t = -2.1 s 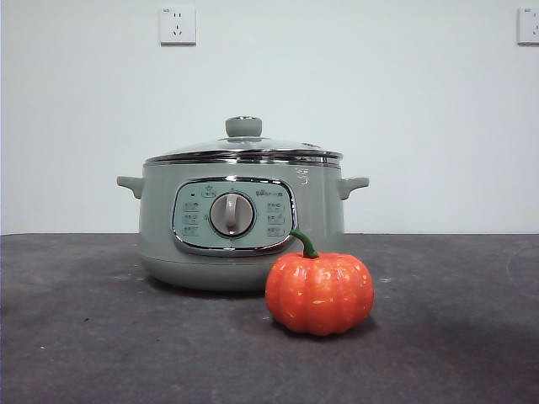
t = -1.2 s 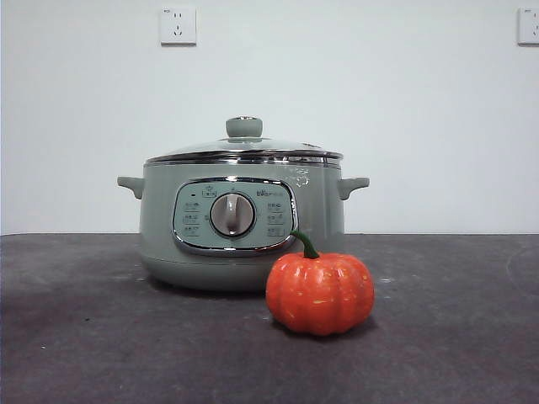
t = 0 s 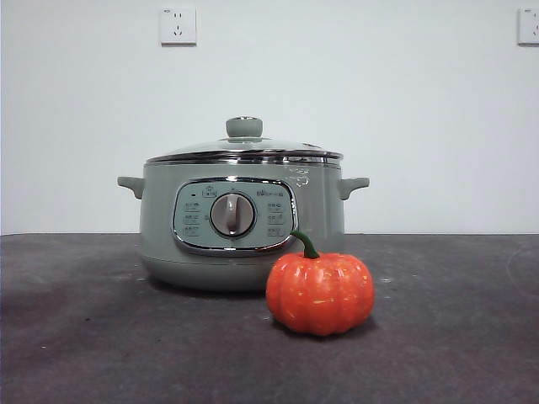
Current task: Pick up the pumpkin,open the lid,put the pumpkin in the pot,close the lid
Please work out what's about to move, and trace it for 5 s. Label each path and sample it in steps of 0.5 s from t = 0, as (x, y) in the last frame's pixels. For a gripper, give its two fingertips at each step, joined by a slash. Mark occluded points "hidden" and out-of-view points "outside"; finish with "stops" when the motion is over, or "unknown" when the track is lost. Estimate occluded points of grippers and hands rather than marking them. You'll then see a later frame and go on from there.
orange pumpkin: (320, 291) (320, 291) (322, 291) (332, 280) (359, 188) (424, 2) hidden hidden hidden hidden (331, 30)
glass pot lid with green knob: (244, 146) (244, 146) (244, 146) (244, 146) (244, 146) (244, 146) (244, 146) (244, 146) (243, 145) (212, 91) hidden
left gripper: outside outside outside outside outside (98, 48)/(142, 14) (202, 111)/(255, 88) (223, 138)/(273, 127) (226, 134)/(263, 128) (225, 130)/(259, 124) outside
right gripper: outside (347, 116)/(419, 162) (279, 252)/(360, 255) (286, 299)/(375, 281) (297, 260)/(383, 247) outside outside outside outside outside (244, 56)/(313, 72)

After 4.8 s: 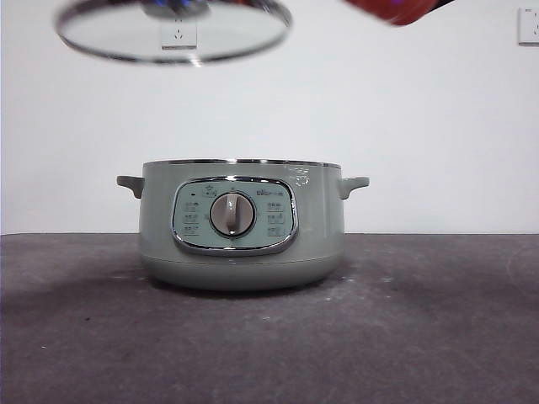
orange pumpkin: (392, 1) (278, 77) (264, 179) hidden hidden hidden hidden hidden hidden hidden hidden
glass pot lid with green knob: (174, 25) hidden hidden hidden hidden (161, 24) (222, 96) (237, 142) (241, 144) stops
left gripper: outside outside outside outside outside outside (205, 76)/(242, 69) (222, 126)/(258, 120) (226, 131)/(262, 125) (226, 136)/(261, 130) (225, 136)/(263, 130)
right gripper: outside (242, 81)/(309, 94) (231, 188)/(290, 192) (222, 189)/(287, 191) (229, 125)/(291, 127) outside outside outside outside outside outside

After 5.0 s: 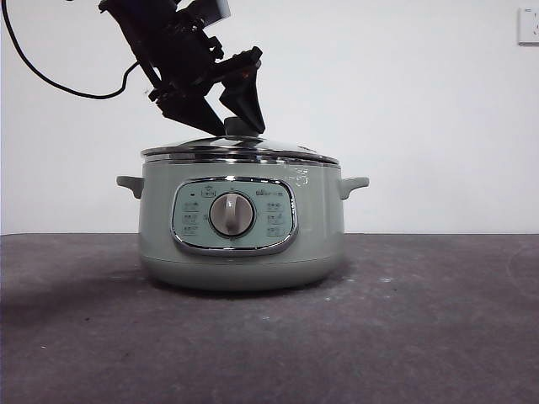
left gripper: (225, 136)/(263, 130) (205, 98)/(259, 83) outside outside outside outside outside outside outside outside outside

